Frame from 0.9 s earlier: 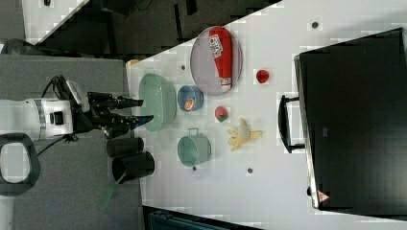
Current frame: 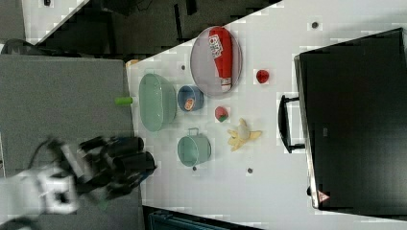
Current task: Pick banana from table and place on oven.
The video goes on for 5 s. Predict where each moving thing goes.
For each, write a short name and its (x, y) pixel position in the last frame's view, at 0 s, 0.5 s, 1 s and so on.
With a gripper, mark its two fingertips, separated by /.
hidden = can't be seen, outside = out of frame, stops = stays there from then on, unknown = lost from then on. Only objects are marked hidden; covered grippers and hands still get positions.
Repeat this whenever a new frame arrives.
plush peeled banana: (244, 135) (244, 135) (244, 135) (244, 136) (242, 134) (226, 129) (186, 124) (147, 119) (264, 125) (315, 131) (332, 136)
black two-finger gripper: (139, 139)/(156, 167) (184, 137)/(199, 162) (225, 134)/(238, 155) (231, 133)/(247, 150) (237, 134)/(251, 146) (221, 130)/(232, 136) (178, 126)/(195, 133) (136, 123)/(157, 130) (250, 128)/(272, 138) (289, 123)/(314, 139) (290, 113)/(317, 137)

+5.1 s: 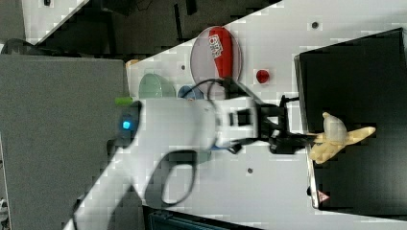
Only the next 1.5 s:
black two-finger gripper: (290, 111)/(318, 137) (220, 110)/(244, 136) (169, 124)/(190, 156) (133, 133)/(151, 171)

